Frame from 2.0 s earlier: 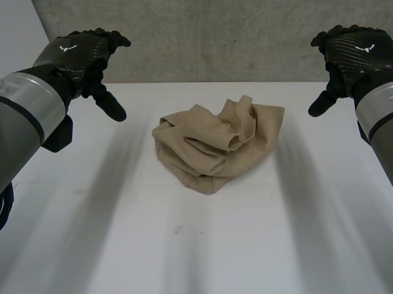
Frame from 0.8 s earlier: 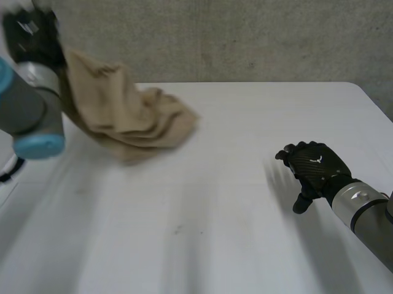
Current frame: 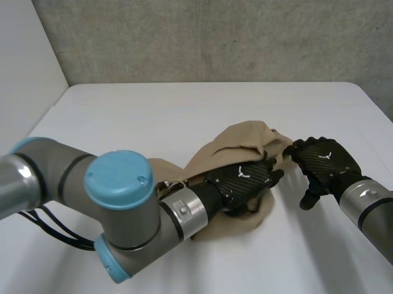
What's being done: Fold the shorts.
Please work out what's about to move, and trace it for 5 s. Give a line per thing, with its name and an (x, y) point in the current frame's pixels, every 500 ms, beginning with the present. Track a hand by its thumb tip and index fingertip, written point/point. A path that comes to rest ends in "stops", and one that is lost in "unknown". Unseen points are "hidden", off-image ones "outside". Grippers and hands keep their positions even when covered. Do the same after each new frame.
khaki shorts: (218, 186) (223, 194) (224, 194) (223, 167) (205, 64) (185, 115) (199, 175) (199, 175) (201, 171) (203, 166) (213, 77)
left robot hand: (253, 208)/(282, 173) (233, 175)/(284, 109) (216, 190)/(241, 134) (204, 179)/(219, 149) outside (132, 116)/(147, 78) (136, 225)/(154, 171) (133, 248)/(146, 194) (130, 209)/(143, 166) (126, 170)/(140, 138) outside
right robot hand: (304, 206)/(285, 152) (305, 189)/(287, 134) (307, 173)/(295, 129) (293, 161)/(284, 142) outside (294, 128)/(277, 94) (288, 225)/(261, 178) (287, 225)/(260, 181) (290, 190)/(268, 156) (293, 155)/(276, 131) outside

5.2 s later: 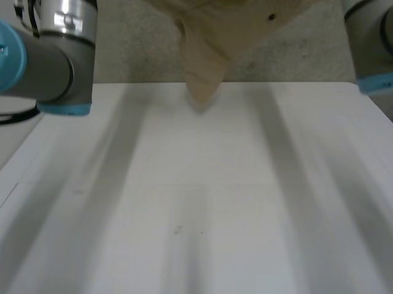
khaki shorts: (219, 18) (210, 141) (200, 193) (198, 215) (199, 216) (199, 216) (199, 216) (199, 216) (196, 215) (189, 212) (188, 210)
left robot hand: outside (146, 167)/(158, 140) (121, 227)/(142, 192) (133, 207)/(161, 163) (157, 170)/(179, 137) (157, 173)/(179, 143) (158, 174)/(179, 146) (159, 167)/(177, 141) (146, 174)/(158, 154) (122, 184)/(132, 155) (117, 210)/(132, 171)
right robot hand: outside (276, 172)/(261, 147) (298, 235)/(275, 212) (309, 261)/(285, 239) (309, 262)/(286, 239) (308, 262)/(285, 239) (308, 262)/(285, 239) (307, 262)/(284, 239) (307, 262)/(283, 239) (304, 254)/(281, 229) (299, 240)/(279, 211)

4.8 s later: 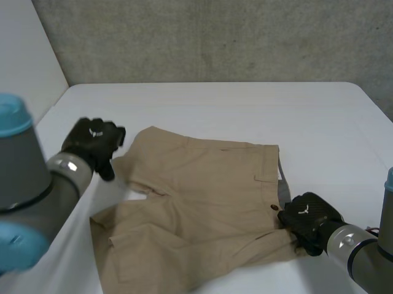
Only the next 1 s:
left robot hand: (109, 178)/(123, 134) (128, 258)/(146, 226) (139, 289)/(156, 263)
right robot hand: (301, 244)/(280, 216) (296, 233)/(277, 204) (293, 230)/(276, 200)

